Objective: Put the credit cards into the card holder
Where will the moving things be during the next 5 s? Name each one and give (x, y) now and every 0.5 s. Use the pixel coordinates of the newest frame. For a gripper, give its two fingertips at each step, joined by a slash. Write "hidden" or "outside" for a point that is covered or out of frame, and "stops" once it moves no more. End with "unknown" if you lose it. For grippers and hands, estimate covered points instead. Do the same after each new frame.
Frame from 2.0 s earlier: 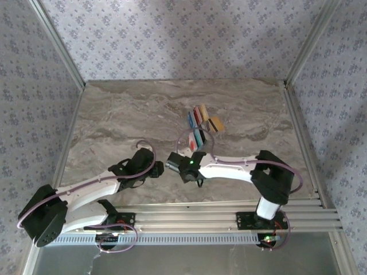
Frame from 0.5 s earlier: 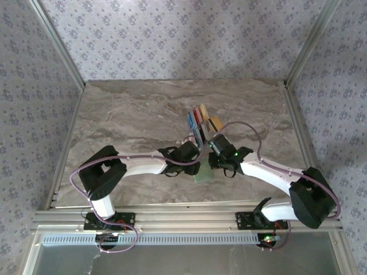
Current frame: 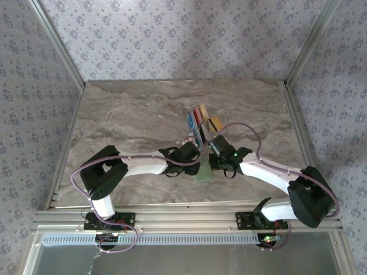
robot's right gripper: (213, 161)/(217, 161) (214, 162)/(215, 162) (209, 162)/(209, 162) (204, 166)/(204, 166) (203, 167)/(204, 166) (202, 166)/(203, 166) (208, 165)/(208, 165) (213, 165)/(218, 164) (207, 164)/(216, 164) stops

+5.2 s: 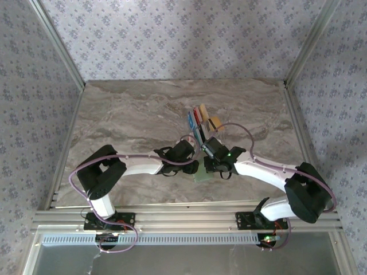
robot's left gripper: (186, 163)/(195, 166) (186, 163)/(195, 165) (185, 163)/(195, 165) (186, 163)/(195, 165) (185, 163)/(195, 165) (185, 163)/(195, 165) (185, 163)/(195, 165) (185, 162)/(194, 165) (175, 157)/(186, 158) (135, 140)/(157, 139) (98, 143)/(119, 139)
robot's right gripper: (211, 164)/(213, 164) (210, 163)/(211, 163) (206, 164)/(206, 164) (205, 166)/(205, 166) (204, 167)/(205, 167) (203, 167)/(204, 167) (203, 167)/(203, 167) (202, 168)/(202, 168) (195, 167)/(204, 166) (196, 144)/(216, 142) (239, 129)/(261, 134)

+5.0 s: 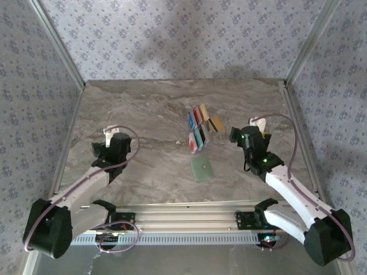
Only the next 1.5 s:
robot's right gripper: (238, 129)/(260, 133) (250, 133)/(271, 138) (247, 133)/(268, 136) (248, 132)/(268, 134)

